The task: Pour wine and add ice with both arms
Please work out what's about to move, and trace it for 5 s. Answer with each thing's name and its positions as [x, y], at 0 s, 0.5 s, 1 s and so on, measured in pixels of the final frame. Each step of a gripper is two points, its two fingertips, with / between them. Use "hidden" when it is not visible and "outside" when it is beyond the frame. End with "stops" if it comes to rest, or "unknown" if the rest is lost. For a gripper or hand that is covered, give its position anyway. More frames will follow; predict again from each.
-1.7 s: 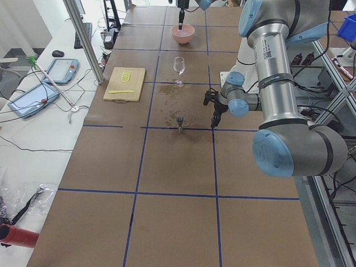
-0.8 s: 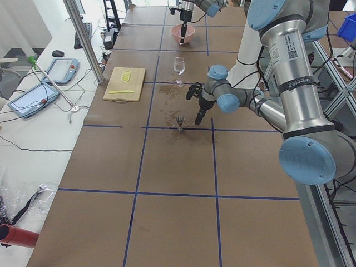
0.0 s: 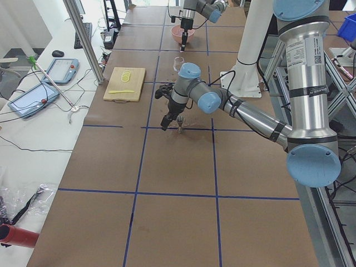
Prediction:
robot's left gripper: [164, 129]/[174, 120] [155, 138]/[166, 129] [153, 142]/[164, 133] [152, 144]/[163, 134] [152, 144]/[163, 135] [152, 146]/[163, 136] [146, 153]/[157, 142] [144, 165]/[154, 150] [145, 171]/[154, 154] [147, 175]/[155, 157] [151, 181]/[157, 162]
robot's right gripper: [182, 52]/[182, 51] [181, 56]/[181, 55] [181, 57]/[181, 56] [179, 57]/[179, 57] [179, 58]/[179, 56] [179, 56]/[179, 54] [175, 46]/[176, 44] [166, 35]/[167, 32] [165, 29]/[165, 24] [168, 20]/[166, 14] [171, 10]/[169, 5]

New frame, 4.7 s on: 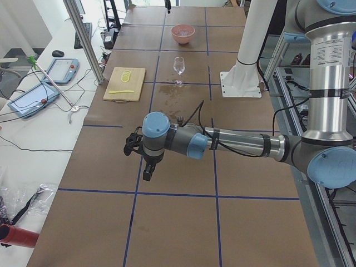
robot's left gripper: [149, 177]/[156, 160] [153, 183]/[158, 164] [156, 190]/[158, 170] [156, 192]/[158, 171] [156, 192]/[159, 172] [156, 193]/[159, 173] [155, 192]/[157, 171] [149, 189]/[152, 169] [143, 189]/[146, 169] stops
robot's right gripper: [169, 16]/[167, 10] [171, 8]/[170, 3] [172, 8]/[170, 4] [172, 7]/[171, 4] [169, 4]/[170, 0] stops

